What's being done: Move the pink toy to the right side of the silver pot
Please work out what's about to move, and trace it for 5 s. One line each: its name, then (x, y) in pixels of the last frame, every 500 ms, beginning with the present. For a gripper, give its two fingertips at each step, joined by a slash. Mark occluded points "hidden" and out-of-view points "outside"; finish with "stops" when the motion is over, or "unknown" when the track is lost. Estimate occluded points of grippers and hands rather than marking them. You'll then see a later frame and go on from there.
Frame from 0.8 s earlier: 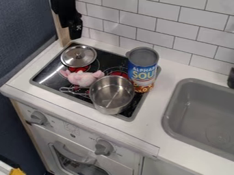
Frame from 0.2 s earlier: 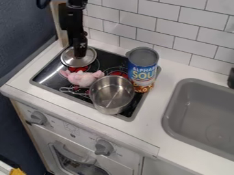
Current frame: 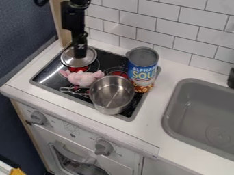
pink plush toy: (83, 78) (83, 78) (83, 78) (81, 76) (80, 73) (89, 64) (98, 55) (139, 95) (153, 113) stops
black robot gripper: (80, 58)/(83, 49) (79, 69)/(84, 59) (79, 82)/(84, 71) (80, 83)/(83, 75) (78, 81)/(82, 74) (88, 73)/(91, 66) (97, 65)/(100, 58) (135, 105)/(138, 97) (148, 122)/(153, 114) (145, 114)/(151, 104) (142, 105)/(148, 94)

